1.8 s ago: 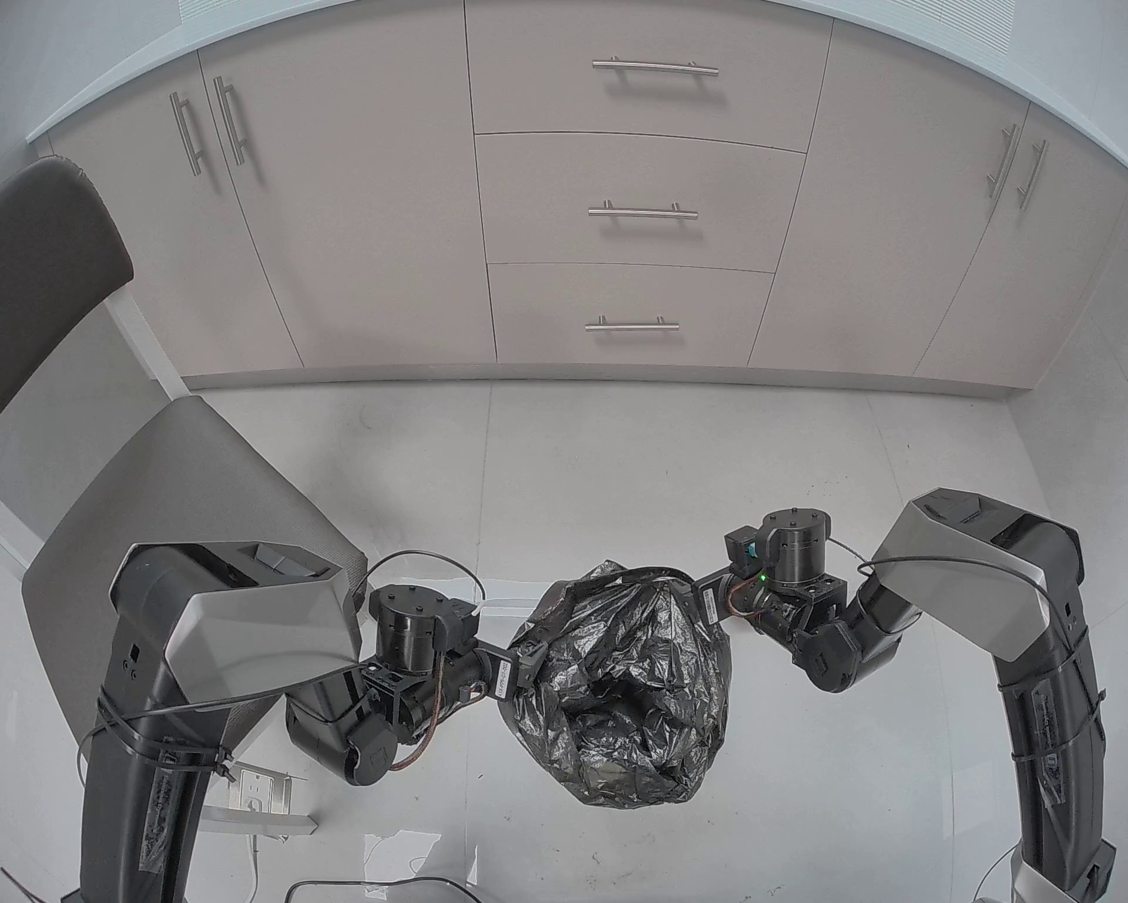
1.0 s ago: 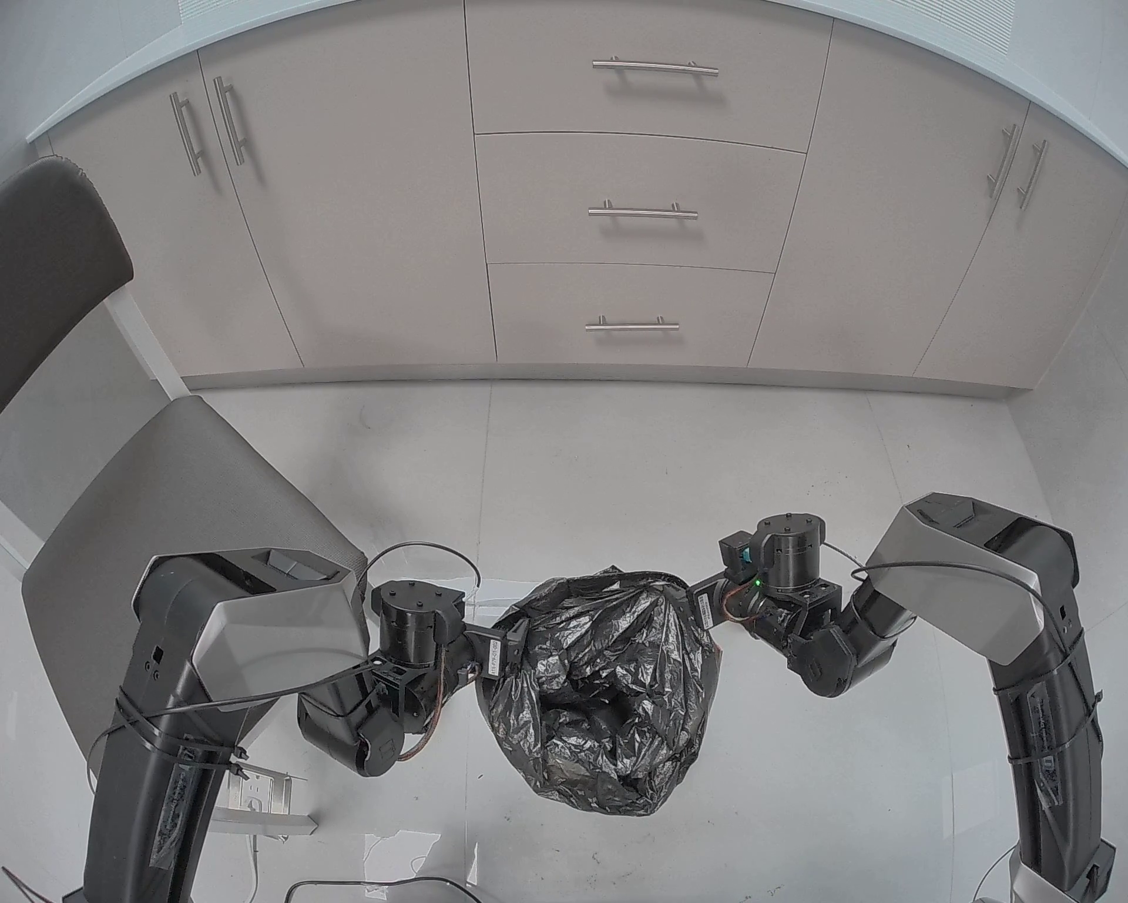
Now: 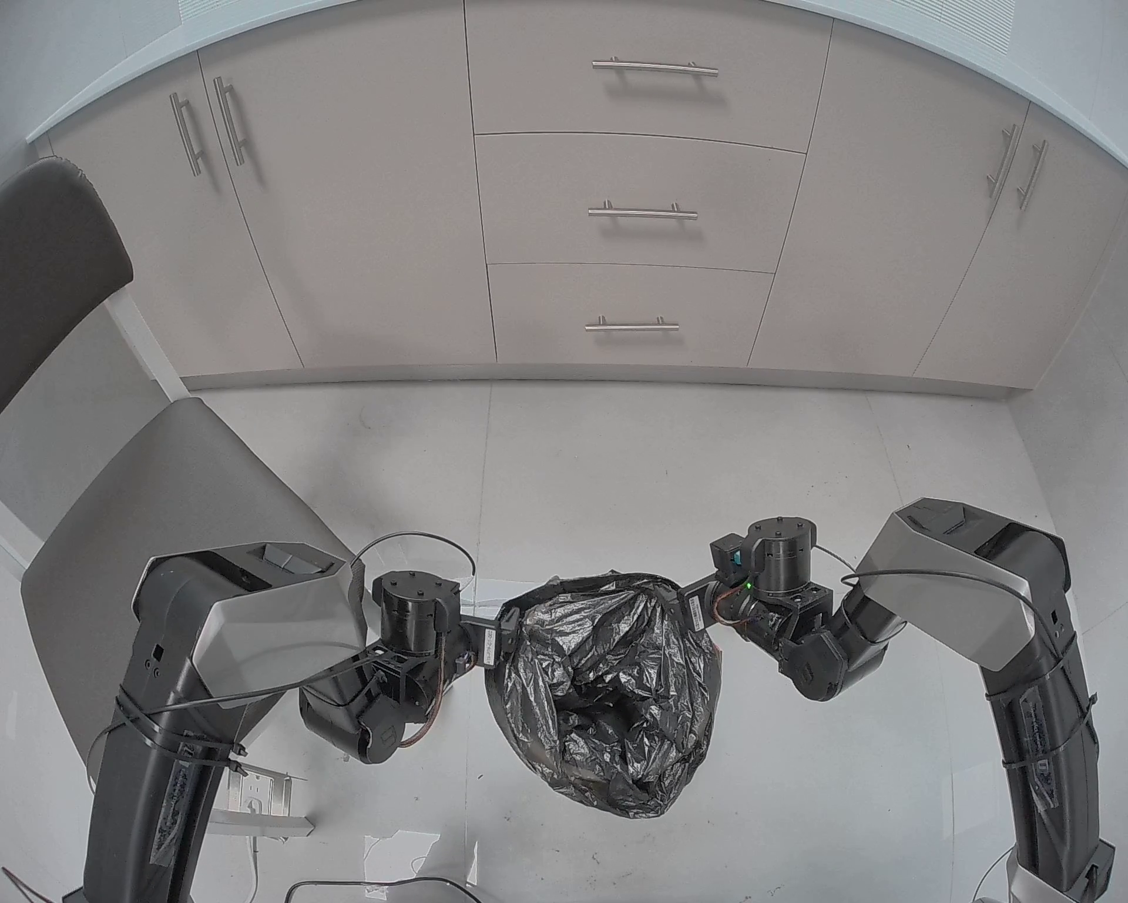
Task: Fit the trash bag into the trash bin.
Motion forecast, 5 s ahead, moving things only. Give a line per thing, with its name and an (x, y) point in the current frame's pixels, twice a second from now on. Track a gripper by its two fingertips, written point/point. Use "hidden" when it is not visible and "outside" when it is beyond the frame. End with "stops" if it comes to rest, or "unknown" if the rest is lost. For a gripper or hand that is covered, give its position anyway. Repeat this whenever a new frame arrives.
black trash bag: (604, 693) (604, 695) (612, 697) (622, 695) (627, 695) (627, 705) (626, 711) (626, 713) (627, 710) (636, 691) (636, 684)
robot's left gripper: (432, 600)/(508, 615) (425, 619)/(499, 635) (438, 630)/(513, 648) (449, 626)/(525, 645) (452, 625)/(528, 644) (453, 621)/(530, 640) (453, 620)/(530, 639) (453, 620)/(530, 638) (453, 620)/(530, 638) (462, 610)/(541, 629) (507, 629)/(591, 657)
robot's right gripper: (662, 586)/(730, 554) (662, 588)/(730, 557) (668, 579)/(736, 549) (661, 578)/(730, 547) (671, 575)/(738, 546) (679, 593)/(744, 564) (677, 613)/(743, 577) (666, 643)/(730, 599) (664, 647)/(727, 606) (676, 615)/(743, 580) (687, 600)/(755, 570)

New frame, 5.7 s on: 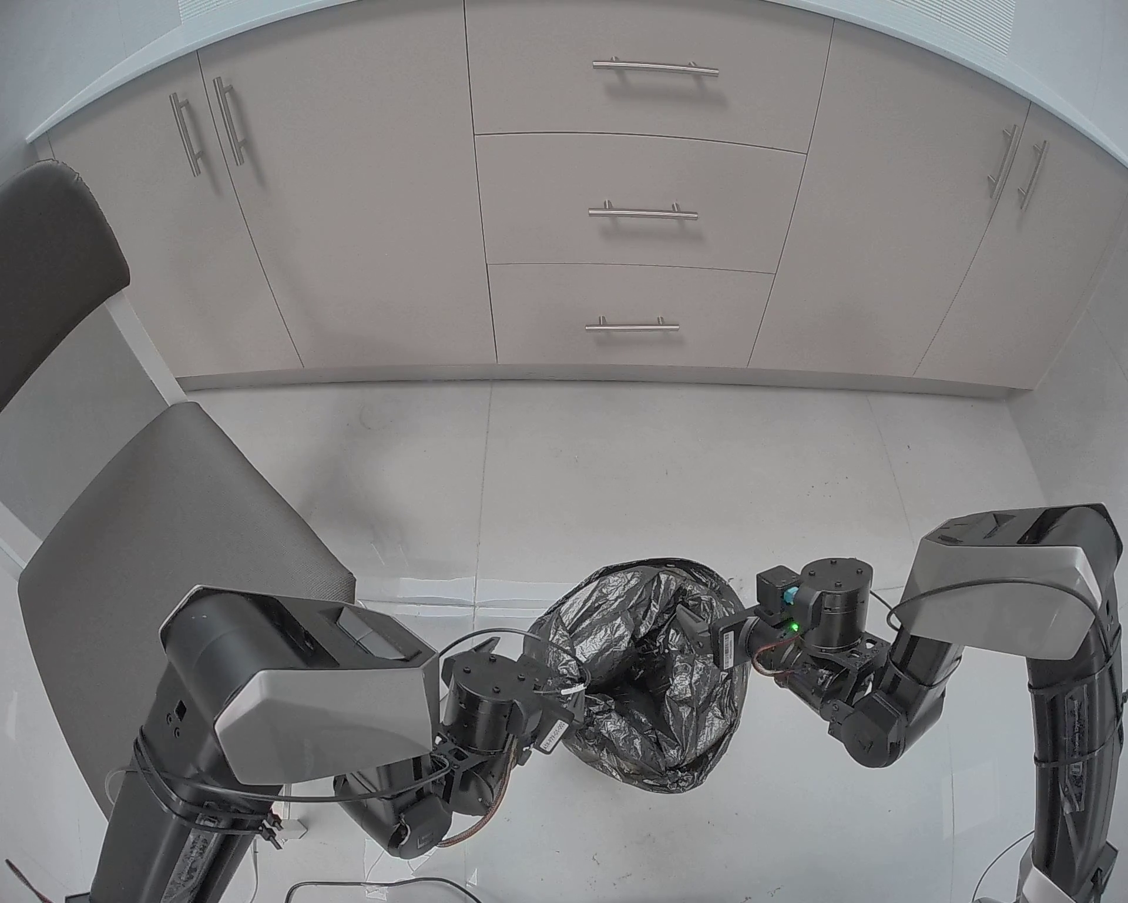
robot's left gripper: (498, 645)/(576, 689) (479, 634)/(557, 675) (451, 643)/(530, 684) (435, 664)/(514, 705) (434, 672)/(514, 714) (523, 680)/(601, 737) (574, 704)/(633, 772) (600, 685)/(656, 751) (595, 706)/(650, 773) (602, 745)/(650, 814) (598, 792)/(646, 860)
robot's right gripper: (685, 606)/(761, 579) (702, 583)/(779, 559) (705, 579)/(781, 555) (704, 578)/(780, 555) (705, 577)/(781, 554) (706, 576)/(782, 554) (707, 575)/(783, 553) (711, 571)/(787, 549) stops

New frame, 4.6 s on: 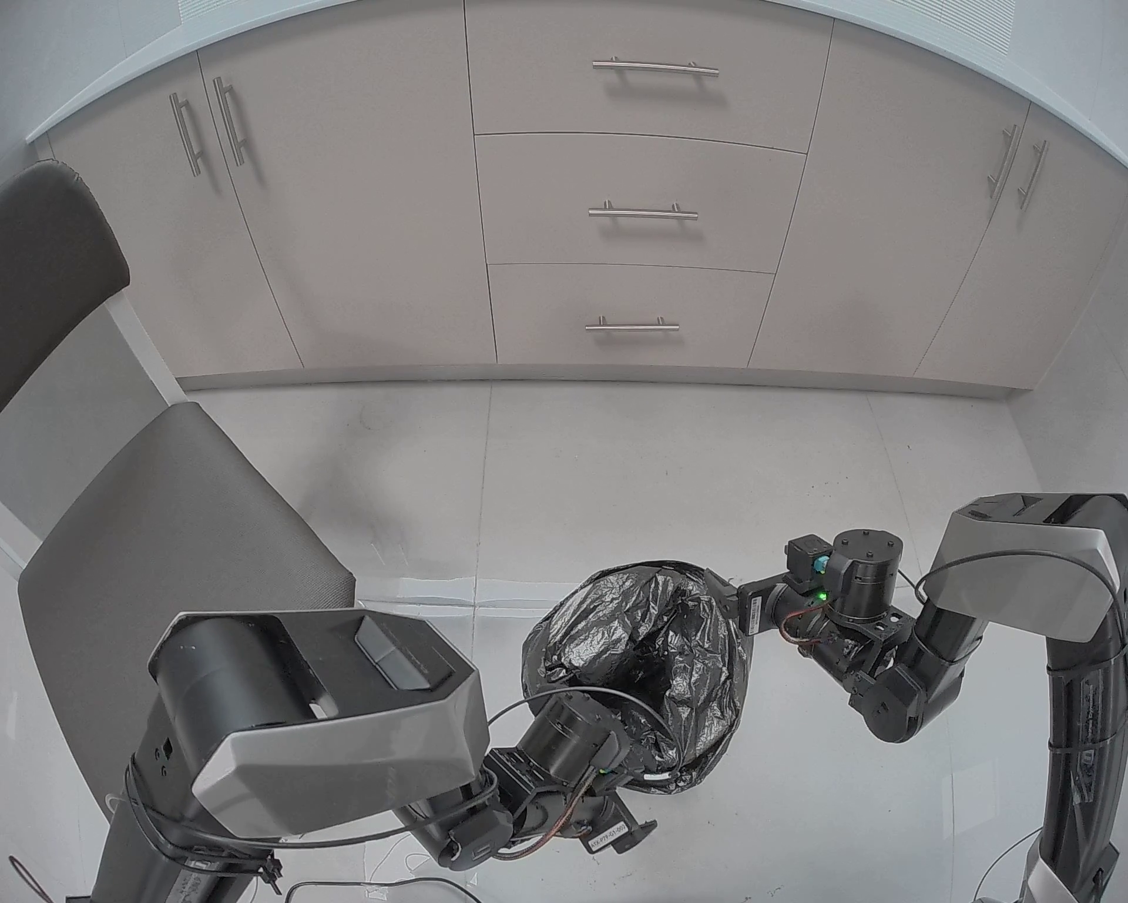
robot's left gripper: (602, 753)/(650, 822) (593, 803)/(643, 870) (585, 771)/(651, 830) (535, 695)/(624, 725) (500, 714)/(590, 737) (457, 713)/(541, 737) (448, 711)/(529, 738) (483, 715)/(564, 745) (465, 746)/(556, 783) (428, 689)/(534, 721) (394, 655)/(496, 679)
robot's right gripper: (713, 570)/(788, 549) (712, 569)/(787, 548) (711, 569)/(787, 549) (715, 566)/(790, 546) (717, 565)/(792, 545) (717, 564)/(792, 545) (720, 560)/(794, 542) (723, 559)/(797, 541) (735, 556)/(807, 539) (778, 496)/(846, 492) (771, 598)/(831, 588)

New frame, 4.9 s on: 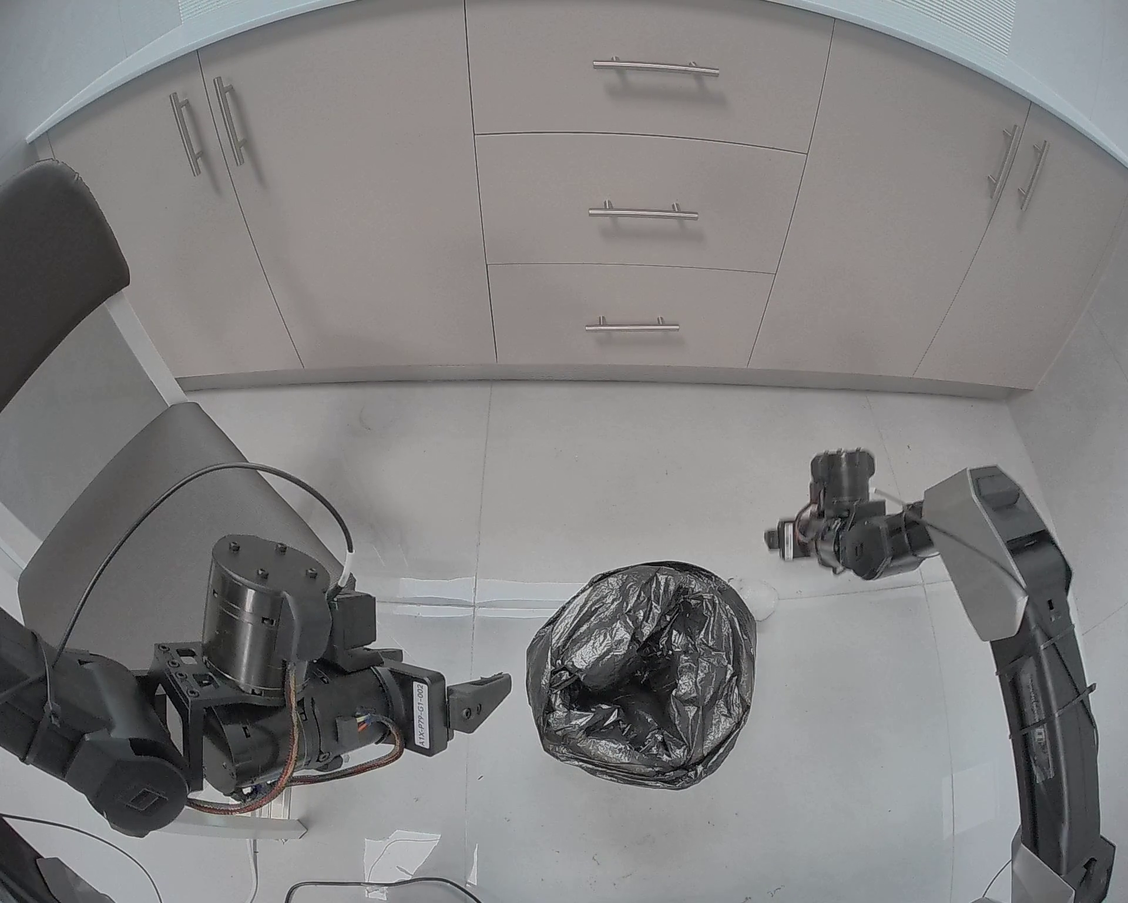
black trash bag: (641, 674) (641, 674) (643, 674) (624, 675) (598, 679) (575, 684) (575, 729) (575, 758) stops
white crumpled paper ball: (753, 600) (753, 600) (754, 600) (740, 601) (719, 603) (702, 607) (704, 641) (705, 663) stops
gray chair: (134, 510) (134, 510) (135, 507) (125, 508) (111, 514) (99, 522) (88, 561) (81, 585) stops
robot's left gripper: (400, 658)/(504, 682) (385, 633)/(483, 655) (383, 619)/(478, 639) (382, 630)/(477, 653) (384, 629)/(478, 652) (385, 633)/(479, 656) (386, 634)/(479, 657) (380, 629)/(473, 651) stops
robot's right gripper: (773, 535)/(835, 529) (767, 680)/(825, 673) (775, 679)/(831, 678) (784, 675)/(840, 677) (782, 669)/(838, 674) (771, 662)/(828, 669) (763, 662)/(822, 668) (731, 697)/(793, 697) (699, 712)/(755, 691) (688, 711)/(731, 668) (691, 696)/(735, 650)

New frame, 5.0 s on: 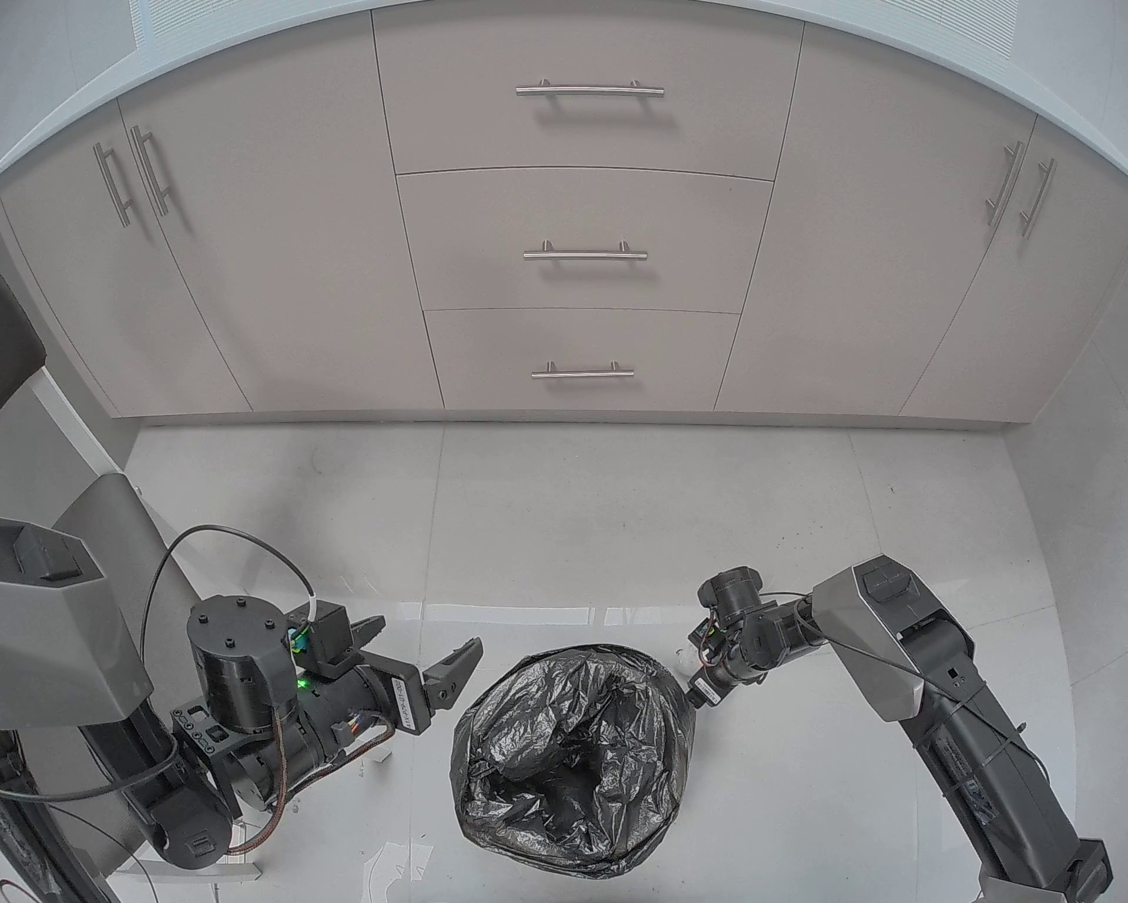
white crumpled paper ball: (705, 665) (705, 665) (705, 665) (705, 665) (703, 665) (709, 642) (726, 588) (749, 513) (692, 597) (662, 691) (652, 726)
robot's left gripper: (382, 625)/(475, 646) (384, 627)/(476, 648) (385, 631)/(478, 653) (387, 638)/(479, 660) (387, 636)/(479, 658) (387, 635)/(479, 656) (391, 633)/(485, 657) (405, 643)/(499, 675) (394, 611)/(493, 651) (325, 523)/(423, 545) (307, 510)/(404, 528)
robot's right gripper: (691, 696)/(735, 650) (692, 682)/(738, 637) (685, 689)/(731, 647) (689, 684)/(737, 644) (709, 668)/(719, 660) (715, 658)/(726, 649) (737, 572)/(749, 562) (762, 517)/(777, 504) (716, 600)/(739, 584) (668, 700)/(690, 682) (660, 736)/(680, 719)

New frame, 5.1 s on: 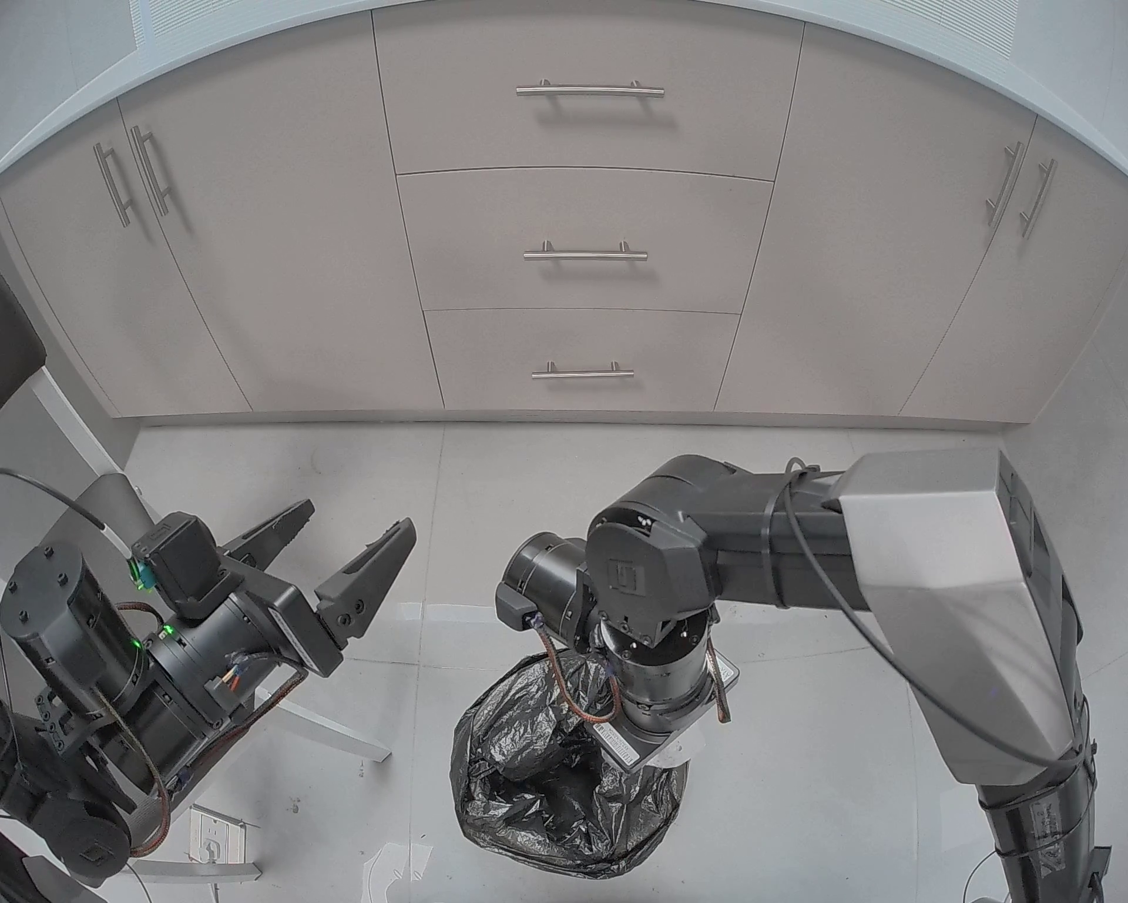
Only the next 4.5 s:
black trash bag: (575, 760) (575, 760) (575, 760) (575, 760) (575, 760) (575, 760) (573, 729) (572, 698) (571, 667) (639, 664)
white crumpled paper ball: (650, 730) (606, 739) (578, 752) (564, 790) hidden hidden hidden hidden hidden hidden
gray chair: (81, 587) (81, 587) (81, 587) (81, 587) (81, 587) (81, 587) (88, 560) (95, 533) (102, 506) (140, 496)
robot's left gripper: (308, 512)/(404, 531) (313, 519)/(409, 539) (316, 524)/(413, 545) (316, 524)/(413, 544) (317, 522)/(414, 542) (323, 524)/(424, 552) (327, 531)/(429, 564) (328, 534)/(431, 568) stops
robot's right gripper: (658, 741)/(678, 724) (607, 753)/(627, 738) (583, 739)/(602, 725) (554, 758)/(634, 700) (557, 754)/(638, 696) (600, 713)/(685, 660) (658, 654)/(753, 611) (734, 602)/(833, 570) (763, 606)/(862, 574) (769, 613)/(868, 580)

